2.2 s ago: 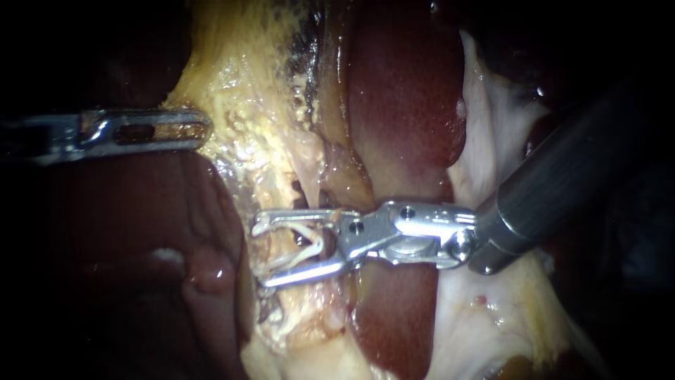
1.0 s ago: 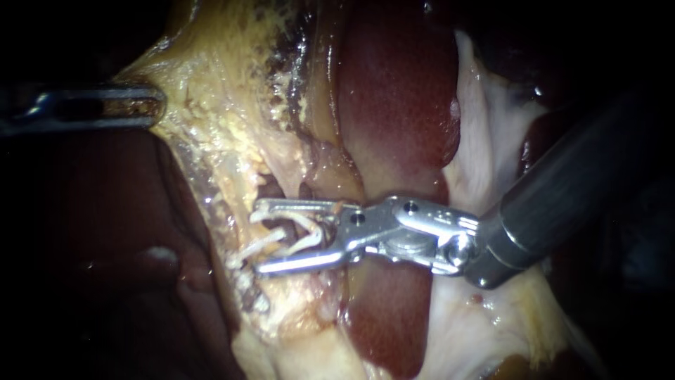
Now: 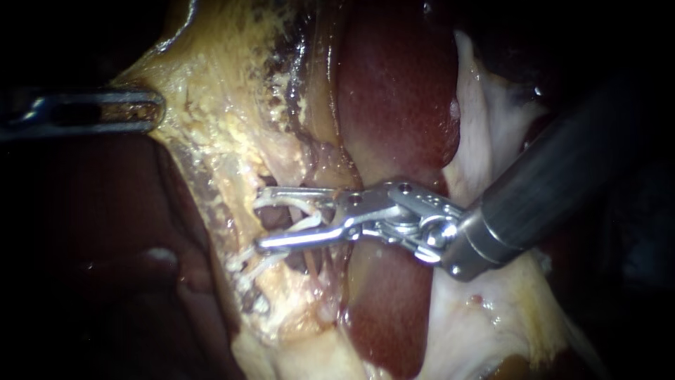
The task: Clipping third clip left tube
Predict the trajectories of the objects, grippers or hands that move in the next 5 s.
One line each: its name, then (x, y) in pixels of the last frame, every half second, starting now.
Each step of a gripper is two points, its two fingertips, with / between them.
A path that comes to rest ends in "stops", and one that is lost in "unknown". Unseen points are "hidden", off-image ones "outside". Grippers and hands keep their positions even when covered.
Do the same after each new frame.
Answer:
white surgical clip: (289, 217) (274, 218) (274, 221) (269, 220) (268, 227) (269, 243) (259, 254) (261, 246) (279, 228) (287, 233) (292, 216)
pale cystic duct tube: (241, 222) (238, 223) (237, 222) (235, 220) (238, 222) (238, 229) (231, 235) (235, 232) (249, 223) (244, 225) (242, 222)
right gripper: (256, 192)/(256, 245) (247, 196)/(239, 246) (249, 198)/(239, 248) (246, 195)/(233, 244) (247, 202)/(233, 252) (248, 220)/(235, 271) (239, 233)/(224, 285) (244, 225)/(226, 276) (260, 210)/(246, 254) (263, 218)/(255, 260) (265, 201)/(263, 240)

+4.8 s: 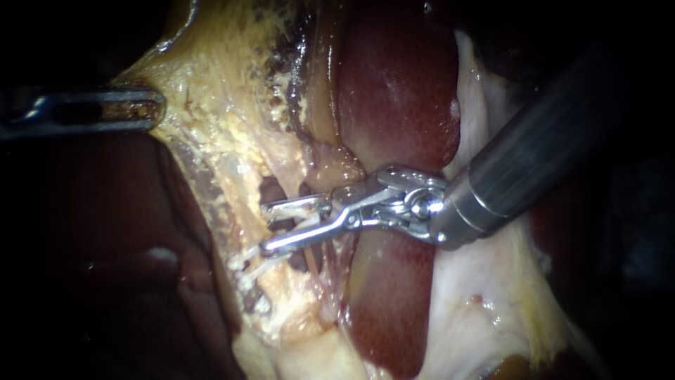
white surgical clip: (292, 223) (292, 205) (287, 212) (284, 221) (257, 234) (247, 247) (249, 265) (233, 259) (205, 237) (204, 245) (203, 252)
pale cystic duct tube: (243, 223) (242, 221) (241, 222) (239, 225) (225, 229) (220, 235) (220, 243) (212, 241) (197, 231) (194, 234) (191, 236)
left gripper: (166, 103)/(164, 116) (168, 107)/(167, 119) (169, 109)/(168, 121) (167, 107)/(166, 119) (168, 107)/(167, 119) (170, 107)/(169, 120) (171, 109)/(170, 122) (173, 108)/(172, 120) (177, 104)/(176, 117) stops
right gripper: (266, 209)/(263, 248) (265, 189)/(263, 228) (262, 192)/(255, 239) (258, 199)/(250, 249) (240, 213)/(224, 262) (231, 226)/(214, 276) (230, 246)/(217, 297) (215, 241)/(200, 288) (193, 221)/(170, 259) (192, 222)/(169, 271) (191, 223)/(169, 283)

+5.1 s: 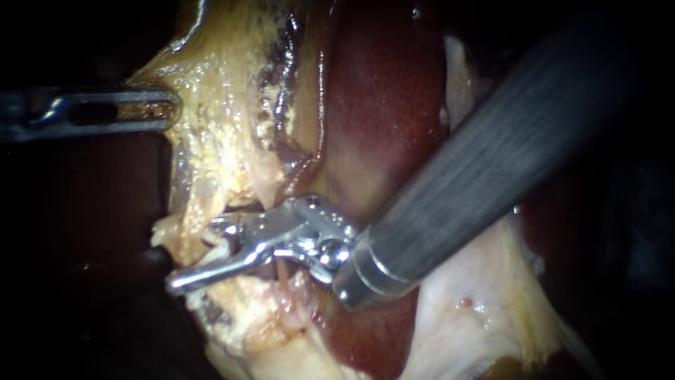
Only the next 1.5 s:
white surgical clip: (202, 253) (182, 240) (176, 224) (180, 216)
pale cystic duct tube: (191, 236) (178, 228) (184, 222) (188, 217)
right gripper: (191, 224)/(169, 285) (169, 220)/(148, 265) (146, 220)/(143, 233) (148, 213)/(148, 223)

